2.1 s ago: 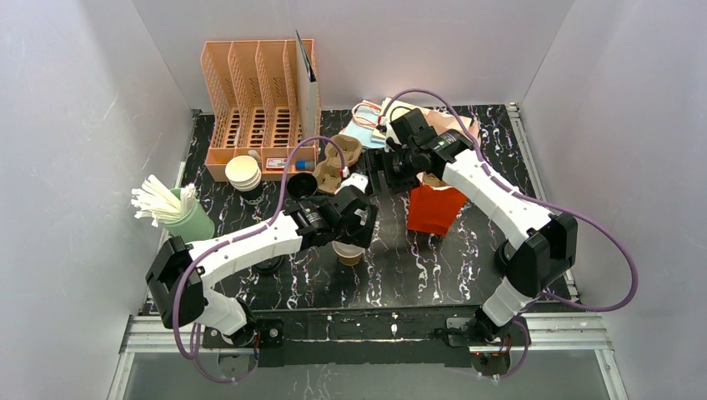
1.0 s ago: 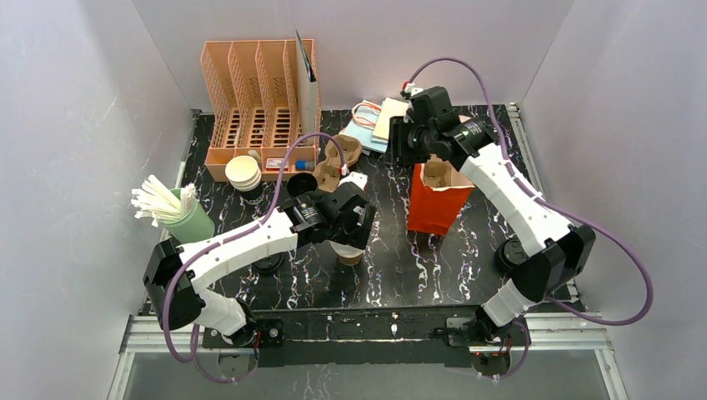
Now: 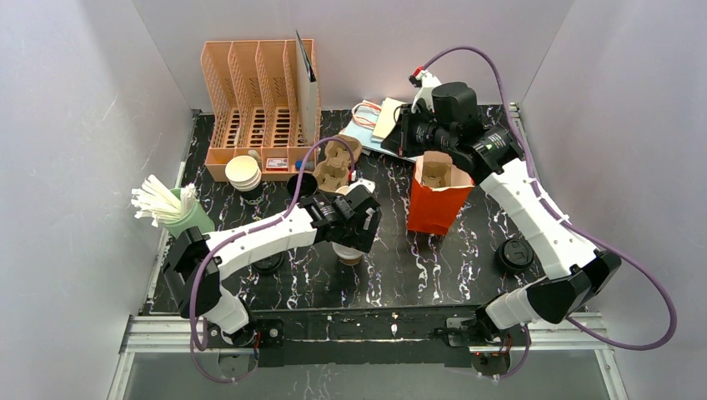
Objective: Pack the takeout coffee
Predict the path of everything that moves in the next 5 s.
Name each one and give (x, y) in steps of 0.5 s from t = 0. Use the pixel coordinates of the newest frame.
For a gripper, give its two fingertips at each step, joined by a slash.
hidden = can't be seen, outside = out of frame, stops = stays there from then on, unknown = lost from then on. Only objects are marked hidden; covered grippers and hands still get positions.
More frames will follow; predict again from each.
orange paper bag: (440, 191) (440, 191) (440, 191) (440, 191) (440, 191) (440, 191) (441, 187) (443, 175) stops
left gripper: (338, 244)/(367, 252) (339, 243)/(368, 251) (340, 241)/(369, 250) (340, 240)/(370, 249) (340, 241)/(370, 249) (342, 240)/(372, 249) (339, 228)/(364, 243) (325, 201)/(332, 232) (309, 198)/(314, 230) (304, 200)/(298, 242) (303, 201)/(296, 243)
right gripper: (386, 146)/(405, 156) (387, 153)/(407, 162) (389, 160)/(409, 168) (391, 167)/(411, 174) (392, 170)/(411, 178) (394, 174)/(412, 181) (386, 190)/(405, 194) (362, 230)/(383, 222) (347, 249)/(369, 233) stops

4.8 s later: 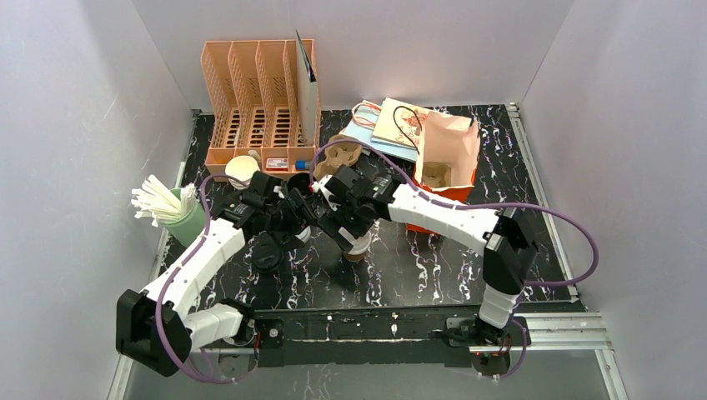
left gripper: (304, 202)/(297, 243) (302, 200)/(295, 243) (304, 202)/(297, 244) (310, 207)/(302, 247) (312, 209)/(303, 248) (318, 222)/(305, 250) (324, 231)/(304, 254) (322, 231)/(302, 253) (318, 226)/(298, 247) (309, 221)/(287, 240) (300, 223)/(272, 239)

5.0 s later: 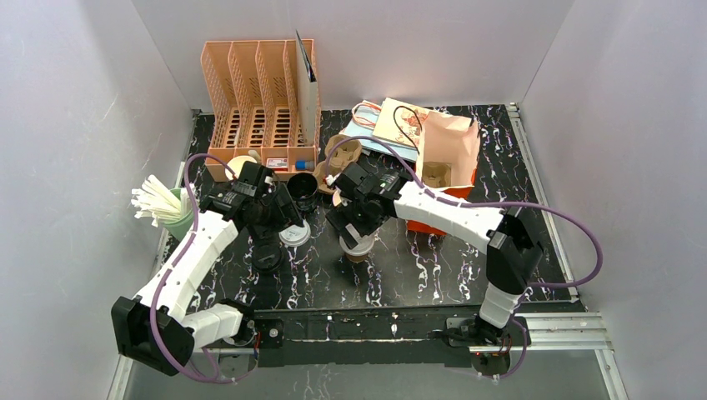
lidded coffee cup: (357, 244) (358, 244) (358, 244) (358, 244) (341, 194) hidden hidden (436, 165) (429, 164) (414, 168) (409, 177)
open paper cup: (349, 204) (349, 204) (349, 204) hidden (349, 204) (349, 204) (349, 204) (349, 204) (343, 208) (331, 215) (331, 215)
orange paper bag: (443, 175) (443, 175) (443, 175) (443, 175) (443, 175) (440, 188) (440, 189) (440, 187) (404, 182) (391, 189) (391, 189)
left gripper: (299, 223)/(271, 239) (299, 223)/(271, 240) (299, 223)/(271, 240) (299, 224)/(271, 240) (296, 178)/(304, 210) (347, 136)/(351, 169) (392, 120)/(388, 135) (403, 122)/(396, 128) (381, 142)/(371, 150) (363, 145)/(344, 158) (354, 135)/(340, 144)
right gripper: (349, 248)/(373, 232) (347, 248)/(372, 230) (346, 248)/(372, 230) (346, 249)/(372, 231) (337, 210)/(363, 197) (394, 156)/(420, 153) (417, 145)/(444, 145) (425, 152)/(454, 153) (419, 160)/(449, 158) (408, 165)/(436, 161) (402, 177)/(430, 170)

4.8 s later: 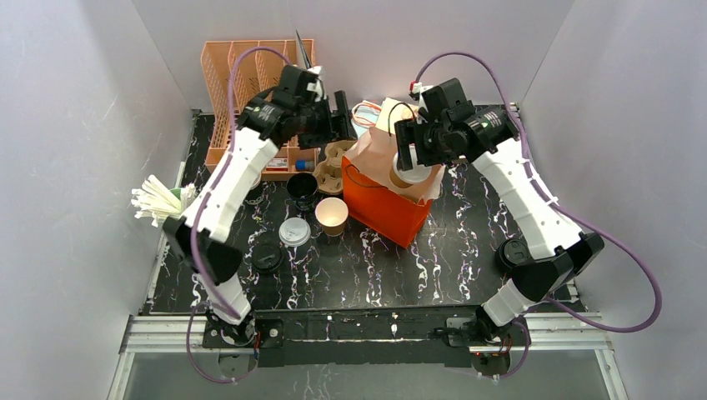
lidded coffee cup: (410, 171) (408, 189) (399, 210) (408, 217) (416, 227) (418, 233) (417, 236) (415, 228) (413, 219) stops
orange paper bag: (391, 189) (392, 190) (404, 214) (412, 218) (418, 223) (416, 221) stops
left gripper: (349, 129)/(334, 141) (365, 146)/(355, 151) (391, 155)/(384, 159) (394, 163)/(386, 167) (395, 168)/(387, 172) (395, 169)/(387, 173) (394, 172)/(385, 176) (392, 166)/(383, 171) stops
right gripper: (403, 169)/(432, 164) (399, 195)/(427, 185) (396, 219)/(421, 206) (400, 228)/(427, 216) (404, 238)/(432, 227) (406, 245)/(435, 234) (406, 251)/(433, 239) (403, 239)/(431, 228) (400, 227)/(429, 216) stops

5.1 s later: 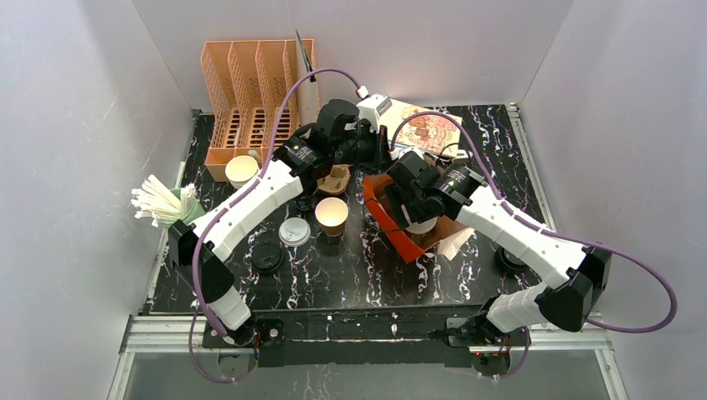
lidded coffee cup: (418, 220) (418, 218) (418, 216) (416, 214) (414, 212) (415, 208) (417, 203) (422, 204) (430, 206) (429, 208) (424, 209)
orange paper bag: (413, 217) (408, 217) (403, 217) (398, 213) (395, 206) (399, 200) (408, 195) (414, 194) stops
right gripper: (403, 228)/(432, 215) (406, 224)/(433, 212) (405, 222)/(431, 210) (403, 221)/(430, 209) (400, 220)/(427, 208) (401, 218)/(428, 207) (404, 216)/(431, 205) (408, 215)/(436, 203) (415, 215)/(443, 202) (412, 214)/(443, 201) (407, 213)/(440, 200)

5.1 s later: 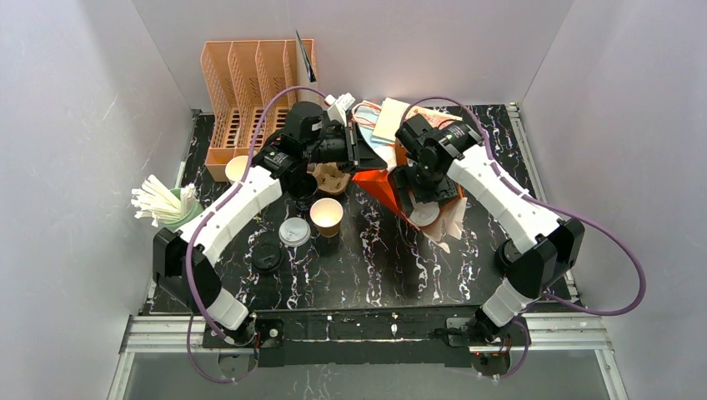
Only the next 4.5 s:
lidded coffee cup: (423, 210) (417, 199) (411, 191) (400, 201) (388, 211) (377, 222) (367, 255) (359, 245) (356, 244) (358, 264)
orange paper bag: (414, 194) (412, 194) (410, 194) (413, 191) (415, 187) (417, 184) (425, 175) stops
left gripper: (387, 164)/(381, 169) (375, 170)/(369, 175) (362, 175)/(356, 180) (344, 169)/(335, 176) (326, 162)/(315, 173) (308, 156)/(295, 169) (311, 174)/(299, 186) (307, 178)/(296, 190) (306, 181)/(295, 194) (309, 183)/(297, 194)
right gripper: (405, 212)/(440, 200) (404, 206)/(436, 194) (401, 201)/(431, 190) (393, 210)/(423, 198) (385, 218)/(414, 206) (377, 227)/(406, 214) (357, 260)/(387, 242) (348, 252)/(378, 235) (344, 252)/(374, 237) (349, 269)/(380, 257)

